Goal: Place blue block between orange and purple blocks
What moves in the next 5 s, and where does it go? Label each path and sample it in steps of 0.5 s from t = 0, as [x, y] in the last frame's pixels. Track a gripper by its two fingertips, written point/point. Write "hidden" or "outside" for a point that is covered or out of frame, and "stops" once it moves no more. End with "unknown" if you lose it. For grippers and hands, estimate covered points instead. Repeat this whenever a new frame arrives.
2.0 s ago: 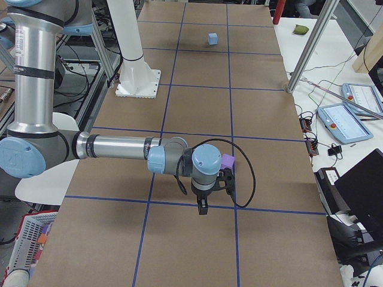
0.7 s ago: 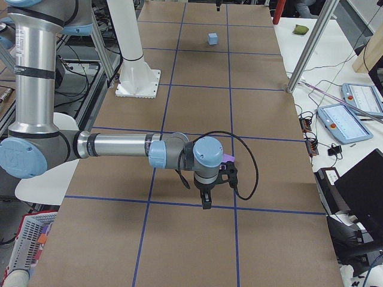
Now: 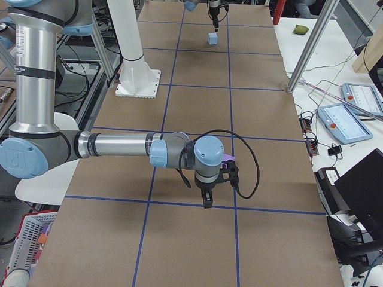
light blue block: [212, 39] [212, 39] [213, 41] [214, 48] [215, 54] [215, 62] [212, 72] [210, 82] stops
robot's left gripper: [215, 27]/[217, 33] [212, 34]/[214, 40] [213, 38]/[214, 44] [213, 37]/[214, 41] [216, 48]/[216, 52] [217, 68]/[218, 73] [215, 79]/[215, 84] [213, 79]/[214, 86] [219, 70]/[220, 78] [225, 44]/[225, 51] [222, 19]/[221, 25]
robot's right gripper: [203, 182]/[206, 203] [203, 182]/[206, 203] [203, 181]/[206, 203] [203, 180]/[206, 202] [201, 172]/[205, 193] [207, 162]/[211, 183] [226, 121]/[228, 141] [229, 75]/[229, 92] [227, 63]/[227, 78] [218, 55]/[218, 67] [215, 61]/[215, 71]

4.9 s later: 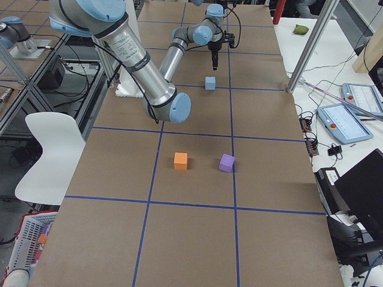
light blue block: [210, 83] [210, 83] [210, 83] [210, 83] [217, 91] [223, 100] [224, 123] [215, 147] [207, 157] [203, 158] [202, 160]
robot's left gripper: [223, 24]/[222, 30] [223, 5]/[221, 11] [223, 3]/[221, 10] outside/[220, 6] outside/[219, 6] outside/[214, 3] stops
robot's right gripper: [214, 59]/[215, 69] [215, 68]/[216, 77] [212, 76]/[213, 85] [208, 79]/[209, 88] [212, 80]/[213, 85] [219, 94]/[221, 101] [222, 126]/[224, 133] [213, 148]/[214, 156] [206, 153]/[206, 161] [200, 154]/[200, 162] [199, 156]/[200, 165]

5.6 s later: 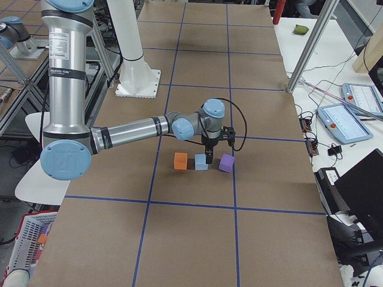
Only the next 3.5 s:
robot's right gripper: [207, 148]/[208, 163] [212, 158]/[216, 177] [202, 177]/[203, 197] [202, 185]/[203, 206] [202, 179]/[204, 200] [199, 177]/[201, 199] [200, 183]/[202, 205] [201, 183]/[202, 205]

